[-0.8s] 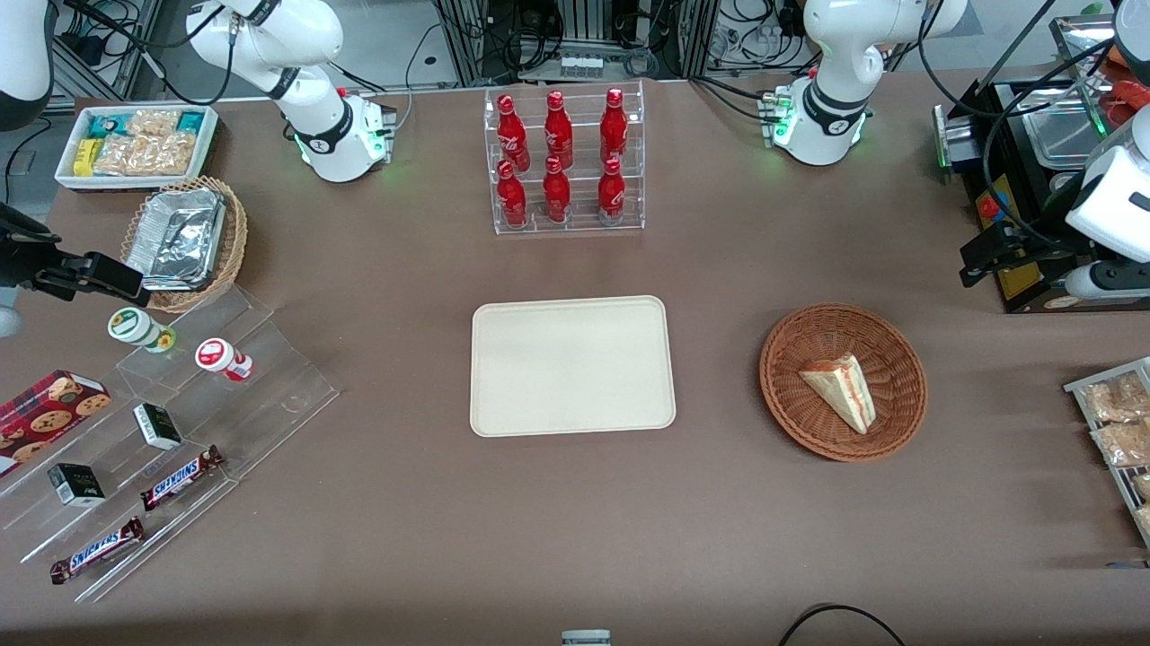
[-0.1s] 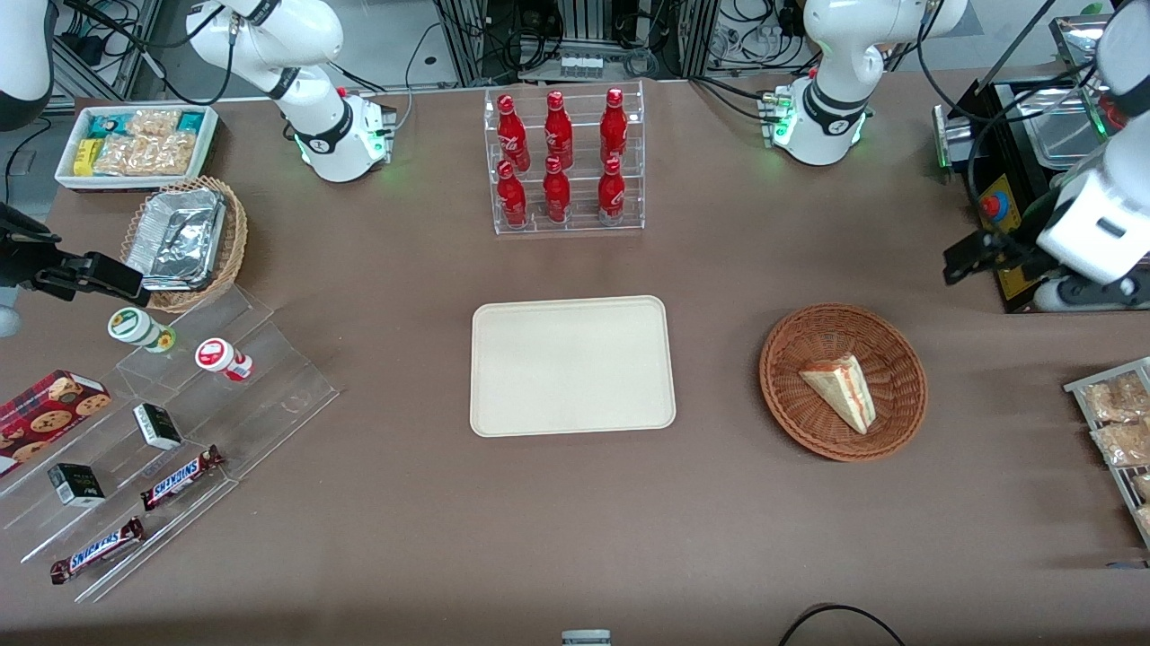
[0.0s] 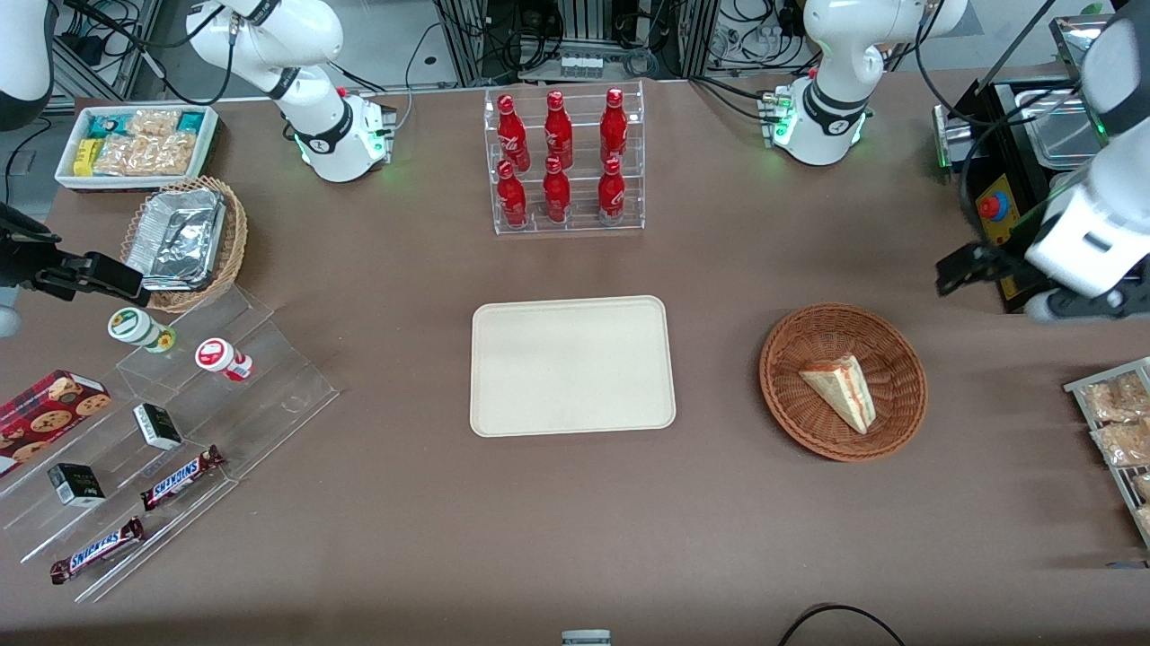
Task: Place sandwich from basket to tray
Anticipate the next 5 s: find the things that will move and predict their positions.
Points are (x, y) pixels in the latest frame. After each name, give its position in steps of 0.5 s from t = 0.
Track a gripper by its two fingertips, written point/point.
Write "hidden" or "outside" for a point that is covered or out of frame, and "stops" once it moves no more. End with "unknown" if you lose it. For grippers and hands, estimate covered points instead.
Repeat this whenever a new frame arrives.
triangular sandwich: (841, 389) (841, 389) (841, 389) (841, 389) (841, 389) (843, 389) (848, 388) (853, 388) (748, 384) (651, 381) (601, 374)
gripper: (939, 293)/(1009, 287) (883, 357)/(937, 337) (856, 378)/(898, 352) (824, 386)/(865, 361) (833, 382)/(875, 357) (827, 383)/(866, 359) (834, 386)/(850, 375) (856, 374)/(864, 368) (732, 354)/(742, 352) (638, 356)/(648, 355) (585, 349)/(594, 348)

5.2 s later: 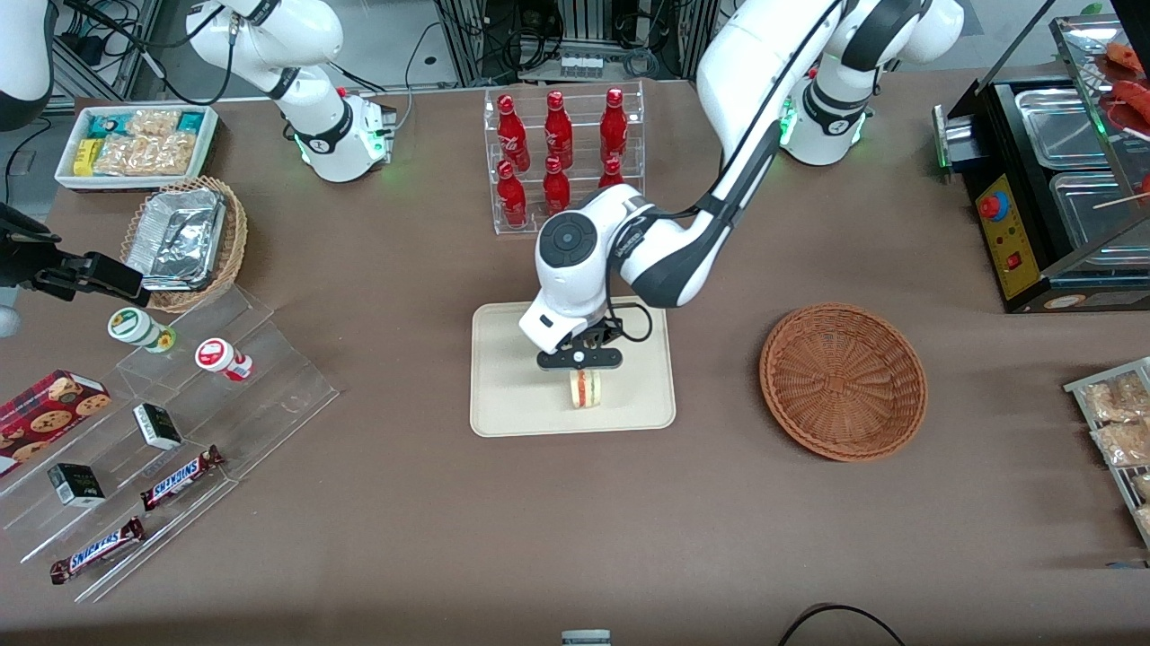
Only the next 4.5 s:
gripper: (581, 348)/(589, 348) (568, 345)/(576, 345) (554, 348)/(582, 348) (576, 362)/(630, 354) (719, 334)/(784, 320) (859, 295)/(932, 285) (931, 247)/(1008, 241) (979, 234)/(1058, 226) (989, 240)/(1067, 232) (991, 240)/(1071, 235)

